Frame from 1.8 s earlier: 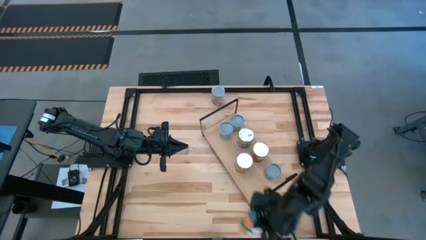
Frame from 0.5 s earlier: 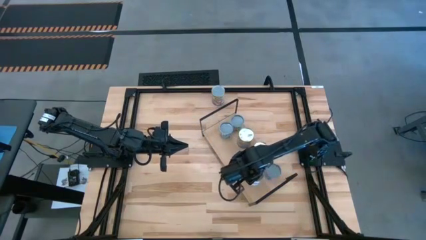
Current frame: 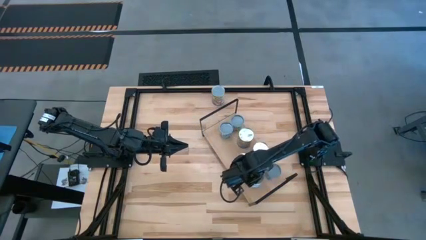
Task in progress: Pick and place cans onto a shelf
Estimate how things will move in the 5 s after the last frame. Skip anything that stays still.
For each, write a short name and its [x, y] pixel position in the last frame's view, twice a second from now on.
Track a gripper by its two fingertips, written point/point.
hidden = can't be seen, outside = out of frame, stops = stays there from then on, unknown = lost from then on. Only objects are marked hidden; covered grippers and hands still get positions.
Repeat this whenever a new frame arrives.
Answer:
robot's left gripper: [188, 146]/[188, 146] [188, 146]/[188, 146] [188, 146]/[188, 146] [188, 145]/[188, 145] [185, 139]/[185, 139] [185, 124]/[185, 124] [191, 96]/[191, 96] [201, 86]/[201, 86] [209, 90]/[209, 92] [215, 91]/[214, 96] [216, 95]/[216, 98]
robot's right gripper: [252, 180]/[252, 180] [253, 181]/[254, 181] [252, 182]/[256, 180] [253, 184]/[258, 179] [248, 173]/[248, 172] [238, 133]/[238, 132] [246, 106]/[246, 106] [241, 92]/[241, 92] stops

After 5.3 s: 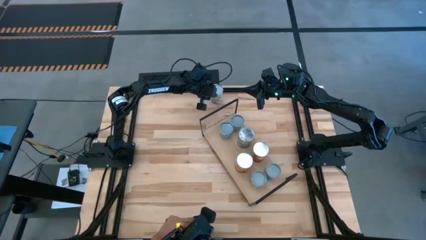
tall can with pale label: [216, 94] [200, 103] [184, 112] [178, 131] [192, 143] [196, 150] [201, 158] [205, 164] [205, 165] [204, 164] [214, 154]
robot's left gripper: [215, 96]/[215, 96] [200, 94]/[200, 94] [187, 109]/[187, 109] [181, 127]/[181, 127] [193, 138]/[193, 138] [203, 157]/[203, 157] [207, 166]/[207, 167] [208, 165]/[208, 169] [203, 166]/[203, 172] [205, 168]/[205, 169] [217, 160]/[217, 160]
robot's right gripper: [242, 89]/[242, 89] [242, 89]/[242, 89] [242, 89]/[242, 89] [239, 96]/[239, 96] [235, 113]/[235, 113] [234, 115]/[234, 115] [234, 116]/[234, 116] [234, 116]/[234, 116] [237, 117]/[237, 117] [248, 120]/[248, 120] [269, 116]/[269, 116]

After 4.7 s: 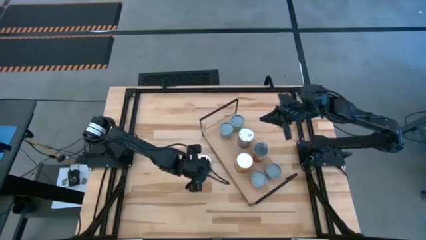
tall can with pale label: [204, 164] [222, 147] [225, 146] [230, 144] stops
robot's left gripper: [205, 168]/[205, 168] [221, 151]/[221, 151] [225, 147]/[225, 147] [228, 146]/[228, 146] [228, 147]/[228, 147] [232, 145]/[232, 145] [234, 145]/[234, 147] [237, 138]/[237, 140] [247, 138]/[247, 138] [234, 133]/[234, 133] [202, 134]/[202, 134]
robot's right gripper: [258, 120]/[258, 119] [271, 115]/[271, 115] [271, 115]/[271, 115] [271, 115]/[271, 115] [271, 115]/[271, 115] [271, 115]/[271, 115] [271, 115]/[271, 115] [271, 115]/[271, 115] [266, 115]/[266, 115] [272, 120]/[272, 119] [276, 123]/[276, 122]

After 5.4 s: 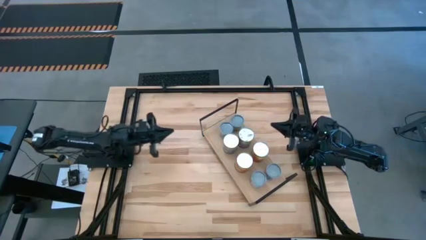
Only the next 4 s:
robot's left gripper: [175, 130]/[175, 130] [166, 131]/[166, 131] stops

